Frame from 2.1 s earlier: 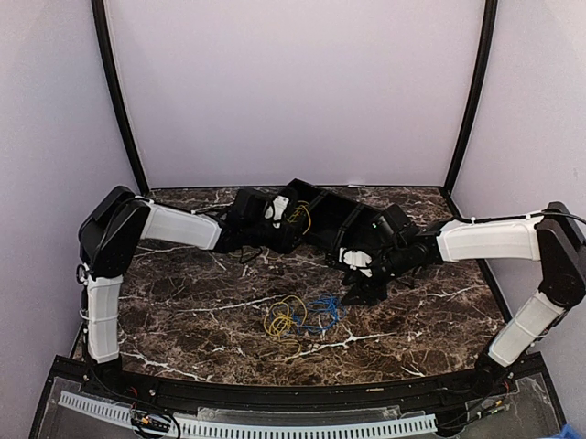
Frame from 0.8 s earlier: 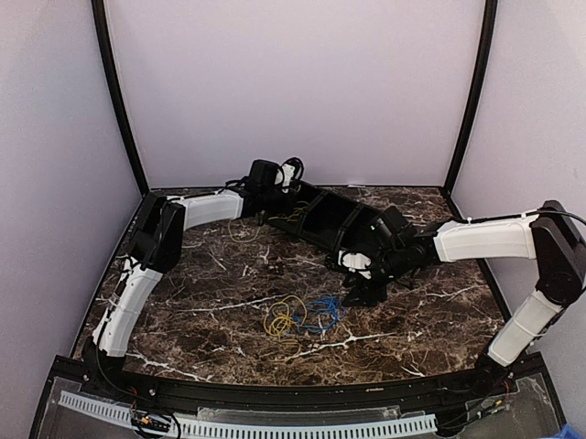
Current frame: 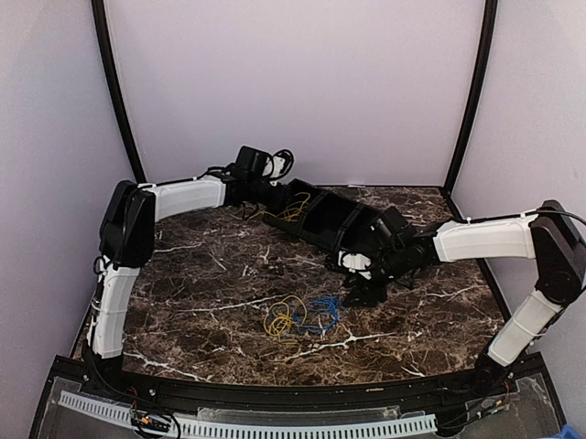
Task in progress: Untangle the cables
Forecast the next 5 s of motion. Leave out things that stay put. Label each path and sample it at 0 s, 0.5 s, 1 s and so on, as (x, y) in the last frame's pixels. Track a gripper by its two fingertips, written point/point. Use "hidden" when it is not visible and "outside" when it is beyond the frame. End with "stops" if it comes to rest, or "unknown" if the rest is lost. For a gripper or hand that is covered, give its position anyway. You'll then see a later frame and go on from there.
robot's left gripper: (280, 194)/(294, 199) (228, 205)/(243, 199) (232, 222)/(242, 211) (239, 214)/(240, 212) (256, 196)/(257, 196) (275, 175)/(276, 174) (285, 189)/(286, 188) (286, 199)/(293, 197) (273, 178)/(286, 175) (256, 173)/(268, 175) (253, 258)/(263, 266)
robot's right gripper: (344, 305)/(346, 286) (344, 306)/(345, 288) (344, 306)/(345, 288) (345, 307)/(346, 289) (345, 309)/(346, 291) (346, 309)/(346, 291) (347, 310)/(347, 292) (347, 310)/(347, 292) (350, 304)/(351, 285) (359, 260)/(368, 222) (355, 288)/(355, 259)

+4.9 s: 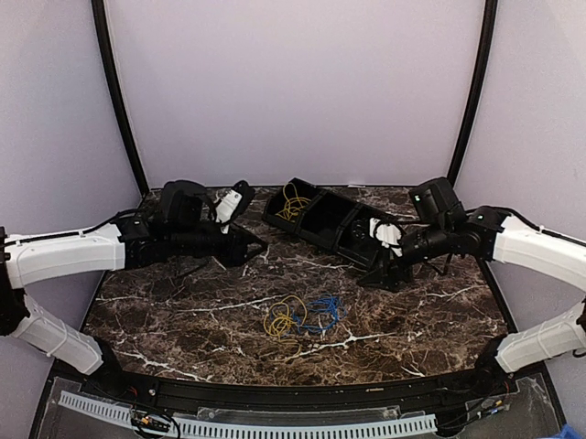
yellow cable: (284, 316) (284, 316) (284, 316) (285, 311) (285, 275) (286, 257) (285, 246) (258, 224) (239, 168) (205, 121) (218, 138)
yellow cable with dark marks: (285, 335) (285, 335) (285, 335) (285, 334) (288, 329) (291, 322) (294, 316) (291, 317) (291, 324) (292, 326) (299, 318)
robot's left gripper: (255, 238)/(266, 246) (235, 258)/(248, 263) (221, 256)/(236, 257) (224, 256)/(238, 257) (257, 242)/(270, 249) (297, 233)/(303, 239) (306, 237)/(306, 237) (268, 192)/(268, 192) (256, 161)/(257, 161) outside (242, 26)/(243, 25)
robot's right gripper: (358, 283)/(360, 250) (318, 294)/(318, 279) (295, 303)/(297, 293) (295, 297)/(295, 297) (289, 235)/(289, 235) (286, 219)/(286, 219) (296, 224)/(296, 210) (289, 276)/(289, 251) (261, 300)/(261, 291) (269, 309)/(270, 305) (288, 296)/(286, 280)

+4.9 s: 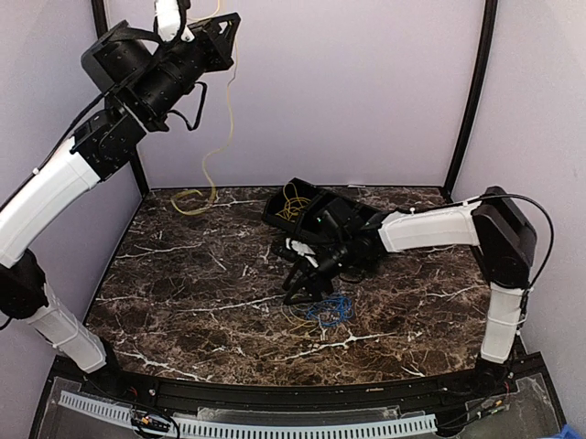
yellow cable: (213, 137) (251, 143) (283, 155) (295, 165) (291, 179) (293, 188) (293, 201) (294, 204) (294, 205) stops
robot's left gripper: (235, 17)/(236, 17) (261, 77)/(262, 77) (286, 93)/(286, 93) (292, 105)/(292, 105) (296, 124)/(297, 124) (299, 165)/(299, 165) (298, 194)/(299, 194) (294, 206)/(302, 205) (286, 196)/(297, 198) (257, 200)/(270, 198) (251, 190)/(263, 192)
robot's right gripper: (285, 303)/(285, 289) (336, 283)/(330, 257) (382, 272)/(389, 246) (386, 264)/(394, 239) (387, 265)/(395, 239) (387, 267)/(395, 241) (386, 269)/(394, 244) (386, 269)/(394, 244) (387, 271)/(394, 246) (387, 271)/(394, 246) (385, 275)/(392, 251)

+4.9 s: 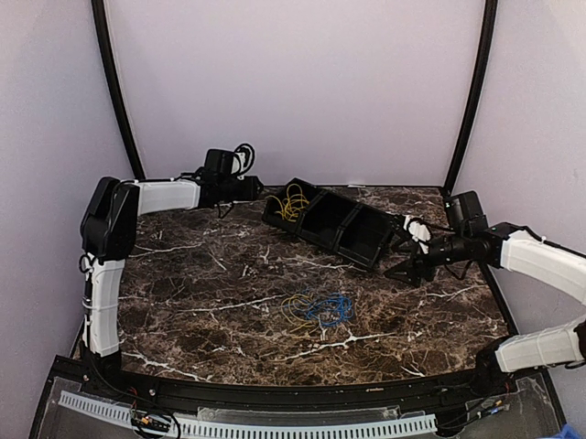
robot's left gripper: (249, 188)/(262, 188) (258, 198)/(268, 202) (268, 203)/(271, 205) (271, 198)/(272, 198) (273, 185)/(274, 185) (263, 179)/(276, 181) (252, 186)/(264, 181) (250, 188)/(260, 191) (258, 197)/(266, 201) (270, 191)/(275, 194) (273, 195)/(277, 199)
robot's right gripper: (385, 274)/(393, 249) (383, 277)/(391, 255) (382, 280)/(390, 258) (382, 282)/(390, 262) (381, 282)/(390, 261) (381, 281)/(390, 261) (382, 282)/(390, 261) (381, 284)/(389, 264) stops

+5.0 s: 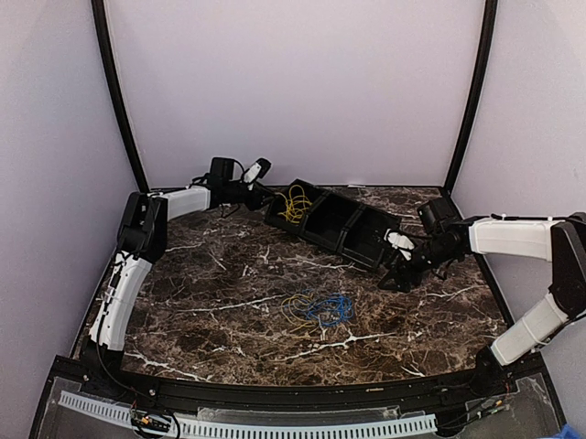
yellow cable: (293, 206) (293, 205) (301, 196) (299, 200) (299, 202) (298, 203) (295, 203) (296, 202) (293, 205) stops
robot's left gripper: (274, 195)/(277, 199) (275, 197)/(275, 197) (299, 170)/(299, 170) (296, 186)/(296, 186) (287, 190)/(287, 190) (281, 190)/(281, 190) (277, 190)/(277, 190) (277, 182)/(277, 182) (277, 190)/(286, 192) (257, 213)/(271, 218) (269, 293)/(281, 299)
robot's right gripper: (380, 286)/(387, 267) (380, 286)/(388, 268) (381, 284)/(389, 265) (381, 282)/(389, 263) (381, 282)/(389, 263) (381, 281)/(389, 261) (383, 278)/(392, 257) (385, 277)/(393, 255) (385, 277)/(393, 255) (385, 277)/(393, 255) (358, 295)/(359, 271)

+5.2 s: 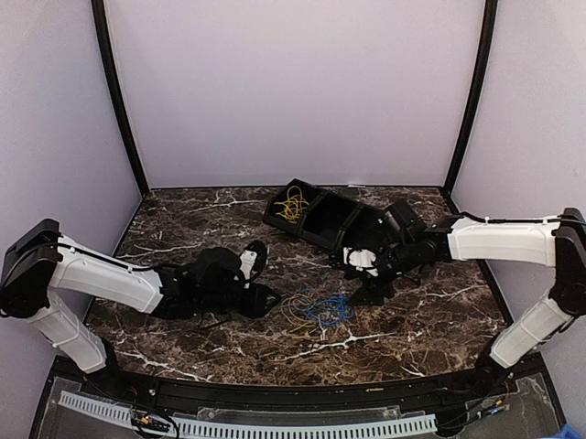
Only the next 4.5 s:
yellow cable with dark marks: (299, 314) (298, 312) (291, 287) (284, 262) (271, 227) (237, 181) (208, 155) (191, 157) (178, 206) (243, 254)
robot's left gripper: (268, 295)/(279, 299) (282, 306)/(286, 307) (282, 279)/(282, 279) (261, 217)/(262, 217) (249, 179)/(249, 179) (186, 52)/(187, 52) (145, 9)/(145, 9) outside (116, 60)/(117, 60) (209, 183)/(209, 184)
robot's right gripper: (347, 305)/(346, 279) (324, 315)/(320, 287) (315, 319)/(312, 291) (294, 289)/(294, 258) (275, 292)/(273, 276) (273, 307)/(273, 302) (281, 317)/(281, 309) (291, 306)/(293, 293) (295, 305)/(296, 290) (300, 293)/(298, 275)

